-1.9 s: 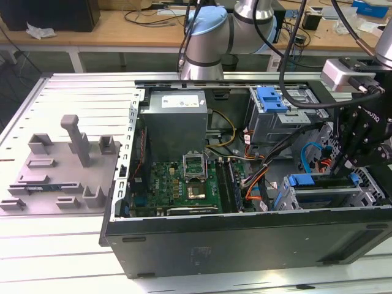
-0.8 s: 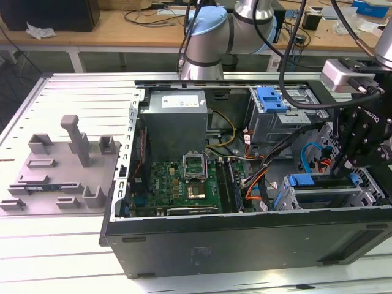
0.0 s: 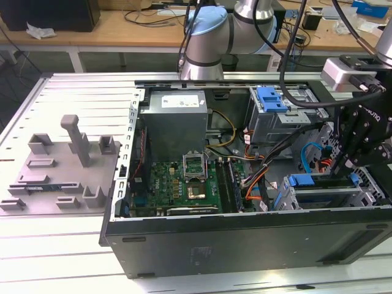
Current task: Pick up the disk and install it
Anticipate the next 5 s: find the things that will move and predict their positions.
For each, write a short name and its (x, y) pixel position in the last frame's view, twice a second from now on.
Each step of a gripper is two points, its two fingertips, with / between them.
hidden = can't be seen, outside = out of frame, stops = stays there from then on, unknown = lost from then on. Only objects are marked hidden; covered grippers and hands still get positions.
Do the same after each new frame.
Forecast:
gripper: (336, 170)/(338, 173) (336, 170)/(338, 173) (336, 171)/(337, 174) (335, 172)/(337, 175) (334, 172)/(336, 175) (334, 173)/(336, 176) (334, 171)/(337, 177) (335, 165)/(341, 174) (337, 160)/(344, 170) stops

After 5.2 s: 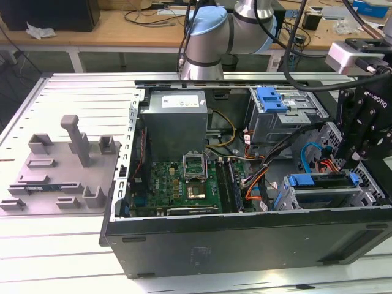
gripper: (338, 158)/(345, 167) (338, 158)/(345, 167) (338, 156)/(344, 164) (336, 150)/(343, 157) (334, 146)/(341, 152) (325, 146)/(331, 152) (322, 146)/(328, 152) (322, 146)/(328, 152) (322, 147)/(328, 153) stops

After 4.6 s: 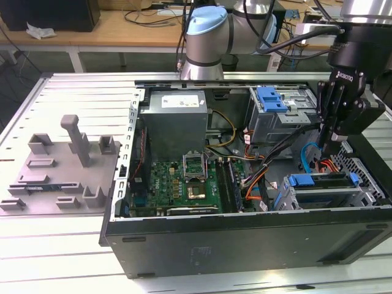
gripper: (322, 148)/(328, 154) (324, 150)/(326, 152) (324, 150)/(325, 152) (324, 151)/(326, 152) (325, 151)/(326, 153) (326, 152)/(328, 155) (328, 155)/(330, 157) (329, 158)/(331, 160) (330, 161)/(331, 164) stops

